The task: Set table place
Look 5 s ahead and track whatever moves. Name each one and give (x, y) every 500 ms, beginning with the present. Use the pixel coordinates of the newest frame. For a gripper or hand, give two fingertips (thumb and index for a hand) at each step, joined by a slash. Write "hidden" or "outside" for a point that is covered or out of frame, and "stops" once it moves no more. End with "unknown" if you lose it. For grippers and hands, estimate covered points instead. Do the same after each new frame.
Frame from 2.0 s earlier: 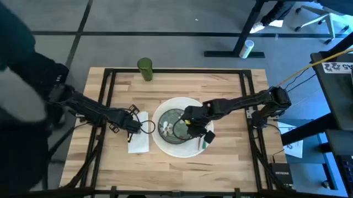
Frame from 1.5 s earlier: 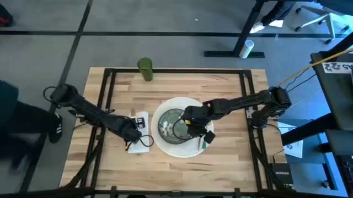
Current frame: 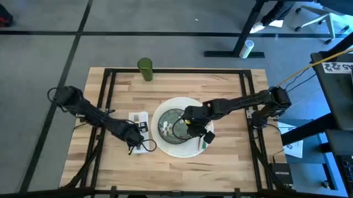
left gripper: (137, 137)/(140, 137) (138, 138)/(140, 138) (138, 139)/(140, 139) (137, 140)/(140, 140) (136, 140)/(141, 140) (134, 141)/(139, 142) (134, 141)/(138, 143) (140, 142)/(143, 144) (143, 137)/(145, 140) (149, 140)/(150, 142) (152, 144)/(152, 146)
right gripper: (201, 129)/(206, 130) (201, 129)/(206, 130) (201, 129)/(206, 130) (201, 129)/(206, 130) (201, 129)/(206, 130) (201, 129)/(206, 130) (201, 129)/(206, 130) (197, 124)/(201, 128) (202, 120)/(203, 122) (203, 118)/(204, 120) (206, 119)/(206, 121)

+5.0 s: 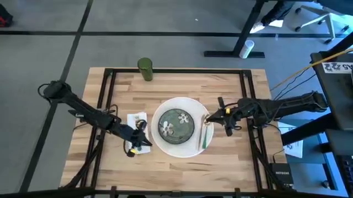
left gripper: (152, 144)/(152, 146) (146, 137)/(146, 139) (146, 133)/(145, 135) (146, 127)/(146, 128) (142, 121)/(142, 123) (137, 120)/(137, 122) (132, 119)/(132, 121) (128, 118)/(128, 120) (130, 119)/(130, 121) stops
right gripper: (206, 119)/(206, 121) (212, 117)/(212, 119) (218, 115)/(218, 117) (219, 115)/(219, 117) (223, 113)/(223, 115) stops

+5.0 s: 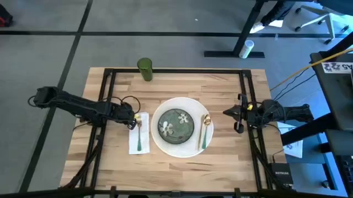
left gripper: (132, 119)/(132, 122) (132, 121)/(132, 123) (131, 122)/(131, 124) (132, 125)/(132, 127) (132, 124)/(132, 127) (134, 125)/(134, 127) (132, 126)/(132, 128) (131, 135)/(131, 137) (132, 138)/(132, 140) stops

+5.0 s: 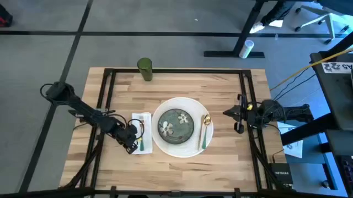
left gripper: (135, 139)/(134, 141) (129, 135)/(129, 137) (135, 124)/(135, 126) (140, 94)/(140, 96) (149, 82)/(148, 85) (154, 78)/(151, 81) (154, 71)/(149, 75) (155, 72)/(148, 75) (159, 77)/(153, 79) (166, 81)/(161, 83) (174, 84)/(170, 85)
human hand: outside outside outside outside outside outside (110, 189)/(110, 177) (114, 190)/(114, 178) (124, 194)/(126, 185) outside outside

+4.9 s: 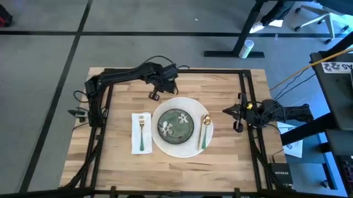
green drinking glass: hidden (178, 77) (169, 77) (170, 80) (172, 82) (173, 85) stops
left gripper: (173, 86)/(168, 86) (180, 77)/(175, 79) (173, 78)/(168, 79) (174, 82)/(170, 82) (176, 84)/(171, 84) (177, 85)/(173, 85) (176, 86)/(172, 86) (176, 86)/(172, 86) (177, 86)/(172, 86) stops
right gripper: (222, 110)/(222, 112) (223, 105)/(223, 107) (209, 107)/(209, 109) stops

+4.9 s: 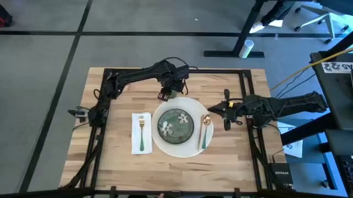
left gripper: (179, 87)/(170, 86) (180, 89)/(170, 87) (180, 89)/(170, 87) (176, 88)/(168, 88) (167, 90)/(159, 92) (163, 93)/(159, 95) (158, 97)/(157, 98) (157, 98)/(156, 100) (157, 88)/(156, 90) stops
right gripper: (207, 108)/(207, 110) (207, 109)/(207, 111) (207, 109)/(207, 111) (207, 110)/(207, 112) (208, 109)/(208, 111) (208, 113)/(208, 114) (207, 112)/(207, 114) (190, 104)/(190, 106) (181, 90)/(183, 94) (176, 86)/(179, 93) (175, 83)/(180, 88)

